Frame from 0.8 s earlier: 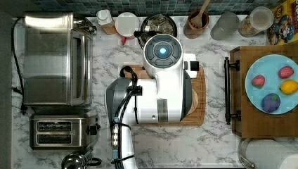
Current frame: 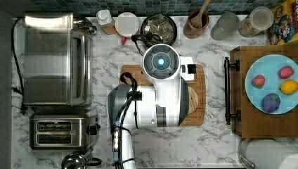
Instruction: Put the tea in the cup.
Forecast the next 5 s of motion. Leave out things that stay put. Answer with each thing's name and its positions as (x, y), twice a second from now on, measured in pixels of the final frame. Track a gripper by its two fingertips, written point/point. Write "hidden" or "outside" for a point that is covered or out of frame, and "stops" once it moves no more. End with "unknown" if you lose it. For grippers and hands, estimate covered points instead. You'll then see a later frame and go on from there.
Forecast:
gripper: (164, 79)/(160, 76) (154, 93)/(150, 90) (149, 96)/(145, 94) (147, 96)/(143, 95) (148, 95)/(138, 90) (151, 100)/(132, 92) (152, 101)/(133, 93) (151, 103)/(133, 95) (149, 103)/(130, 95) stops

